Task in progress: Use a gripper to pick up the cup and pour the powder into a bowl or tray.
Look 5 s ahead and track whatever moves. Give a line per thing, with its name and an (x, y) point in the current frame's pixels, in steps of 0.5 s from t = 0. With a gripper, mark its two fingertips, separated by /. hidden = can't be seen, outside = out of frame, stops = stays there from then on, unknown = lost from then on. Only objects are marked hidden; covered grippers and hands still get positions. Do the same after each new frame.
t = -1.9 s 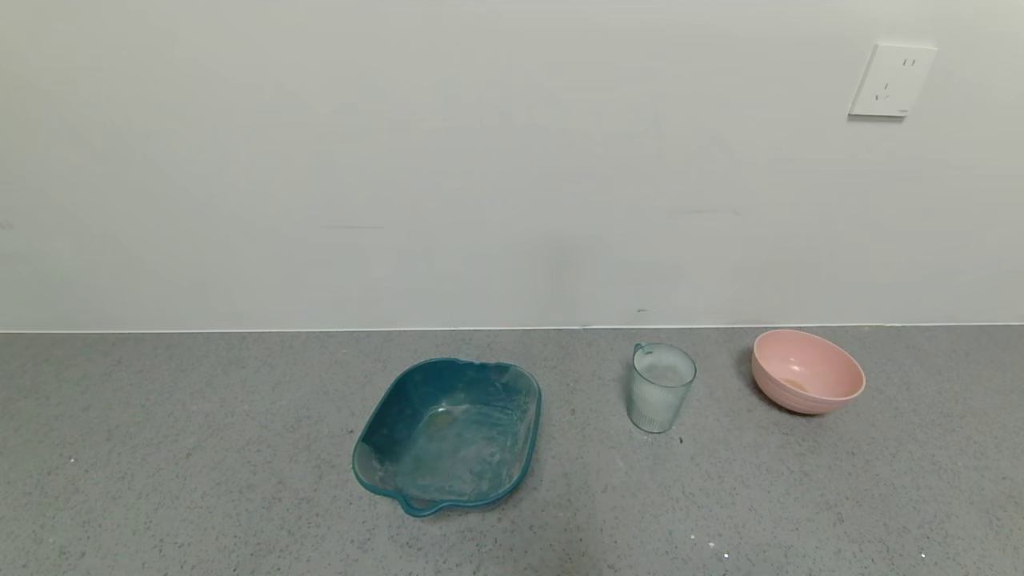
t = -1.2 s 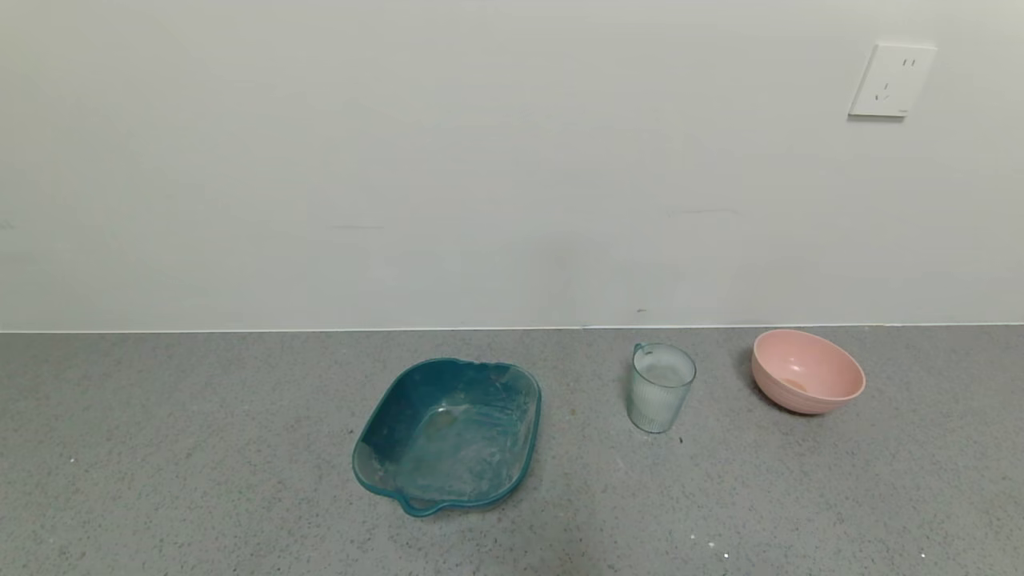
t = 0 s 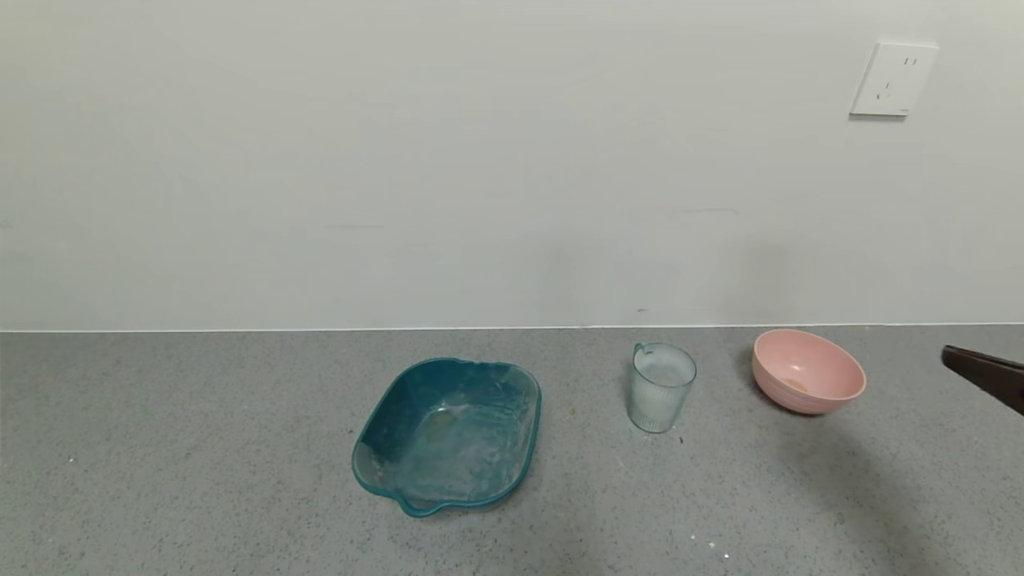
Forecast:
robot's right gripper: (941, 355)/outside (806, 408)/(881, 387) (723, 412)/(790, 389) (675, 413)/(736, 394) (652, 413)/(711, 397) (638, 407)/(696, 391) (631, 397)/(689, 383) (623, 391)/(681, 379) (624, 389)/(681, 377) stops

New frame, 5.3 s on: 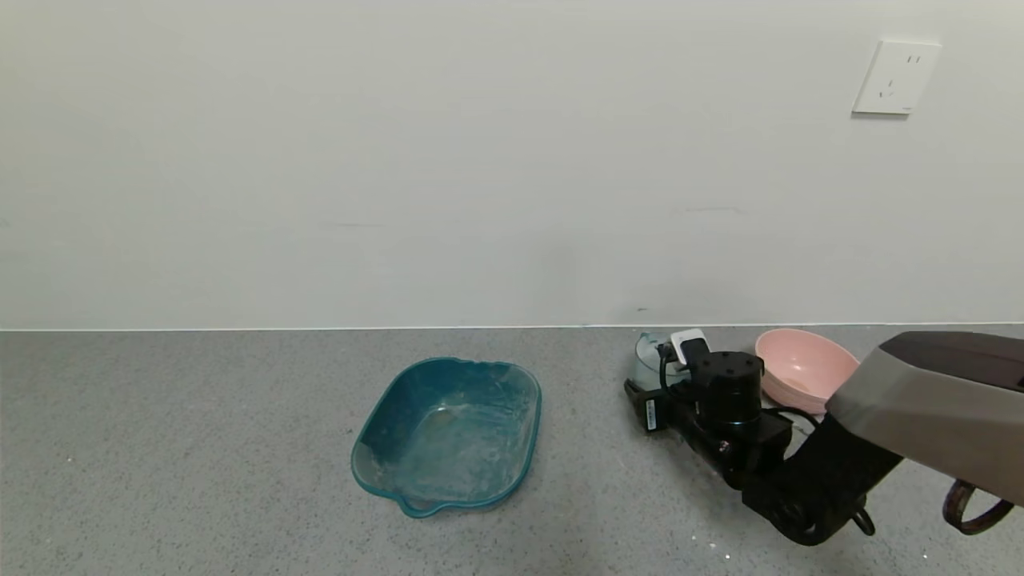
clear glass cup: (662, 378) (683, 345) (757, 311) (844, 292) (904, 303) (907, 309) (885, 318) (881, 320) (879, 321) (875, 322) (870, 323)
robot's right gripper: (633, 382)/(679, 372) (653, 354)/(703, 343) (723, 308)/(779, 298) (806, 303)/(864, 292) (870, 319)/(930, 300) (881, 330)/(936, 303) (866, 339)/(912, 305) (872, 346)/(912, 307) (877, 349)/(911, 306) (876, 342)/(903, 296) (879, 347)/(895, 298)

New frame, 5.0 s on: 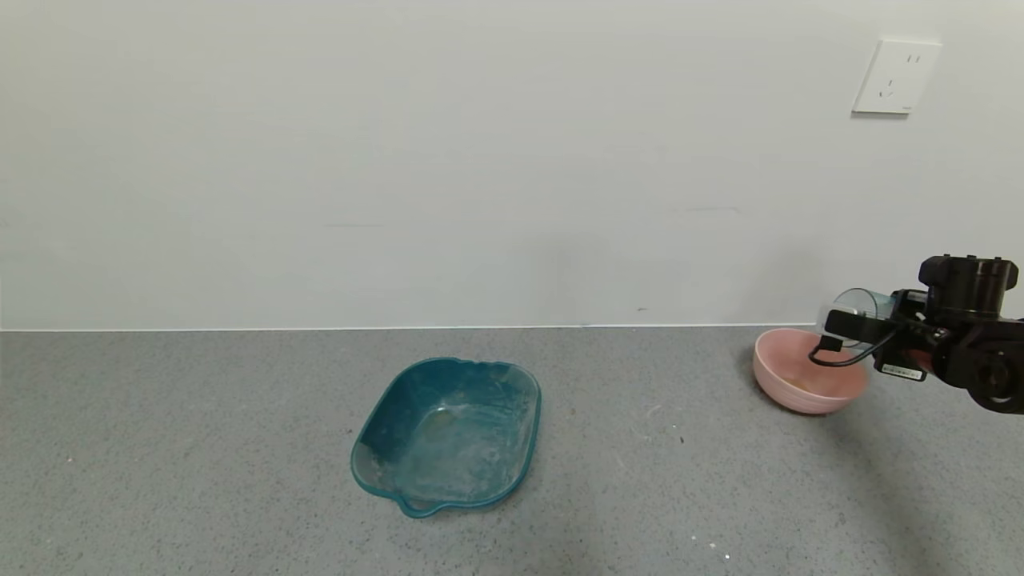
clear glass cup: (870, 323) (868, 322) (866, 322) (861, 320) (856, 319) (852, 317) (850, 318) (850, 319) (850, 321) (851, 322) (868, 324)
robot's right gripper: (879, 347)/(895, 298) (878, 347)/(887, 298) (881, 339)/(885, 290) (878, 337)/(876, 288) (876, 331)/(870, 282) (875, 333)/(867, 284) (876, 334)/(866, 286) (877, 336)/(866, 287) (876, 337)/(865, 288) (877, 337)/(865, 288) (884, 336)/(874, 287)

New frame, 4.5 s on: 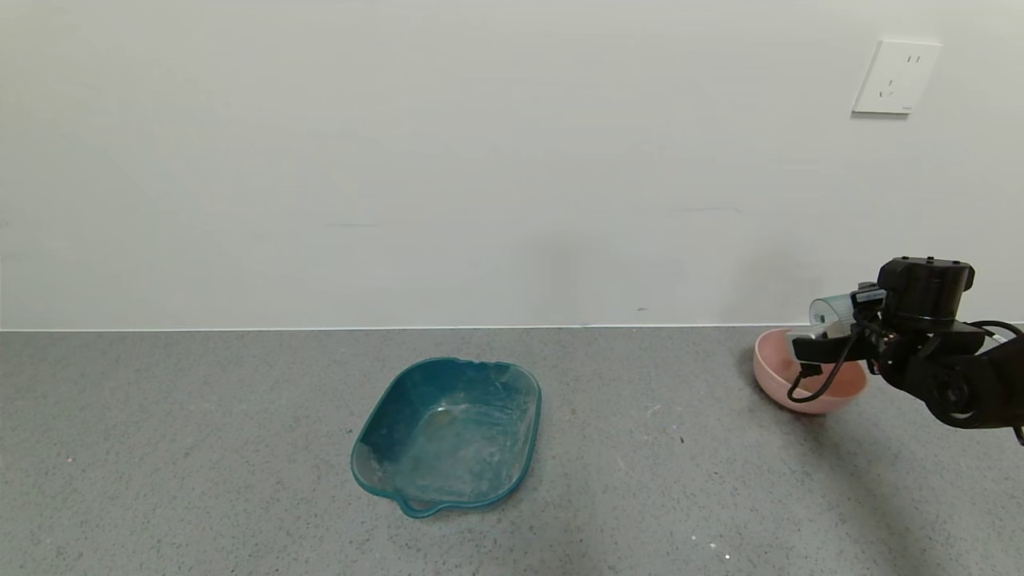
clear glass cup: (850, 322) (866, 324) (883, 326) (892, 336) (905, 344) (922, 349) (922, 349) (870, 347) (798, 332) (726, 316) (694, 325)
robot's right gripper: (877, 337)/(865, 288) (883, 336)/(873, 287) (906, 344)/(905, 292) (903, 361)/(923, 311) (894, 365)/(936, 323) (905, 378)/(959, 342) (895, 365)/(964, 344) (829, 361)/(897, 345) (755, 328)/(818, 317) (691, 323)/(745, 316) (664, 331)/(713, 325)

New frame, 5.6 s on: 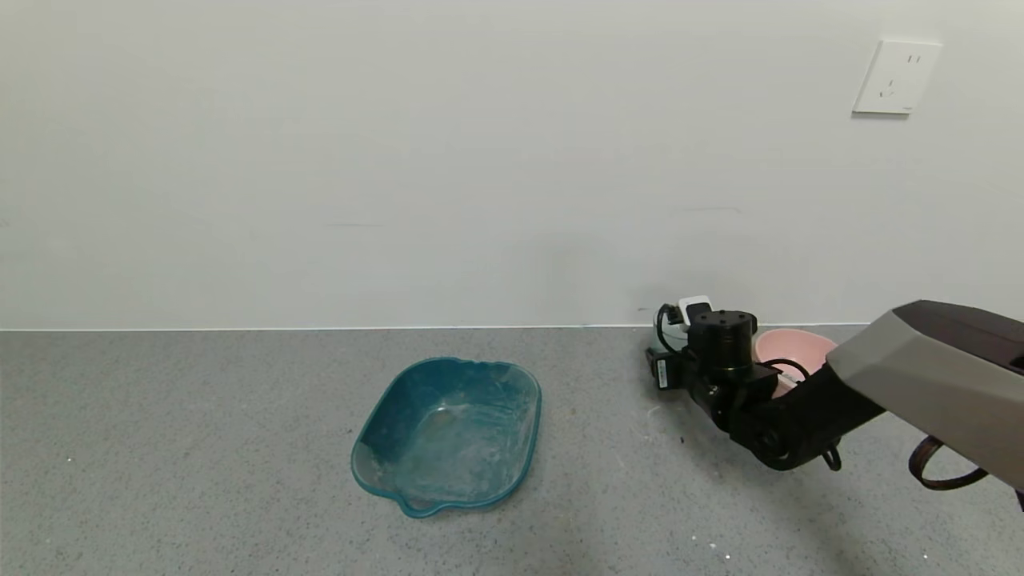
robot's right gripper: (654, 350)/(699, 344) (653, 356)/(698, 350) (650, 360)/(702, 352) (656, 363)/(712, 355) (667, 375)/(728, 364) (693, 378)/(763, 362) (775, 402)/(860, 378) (951, 508)/outside outside outside outside

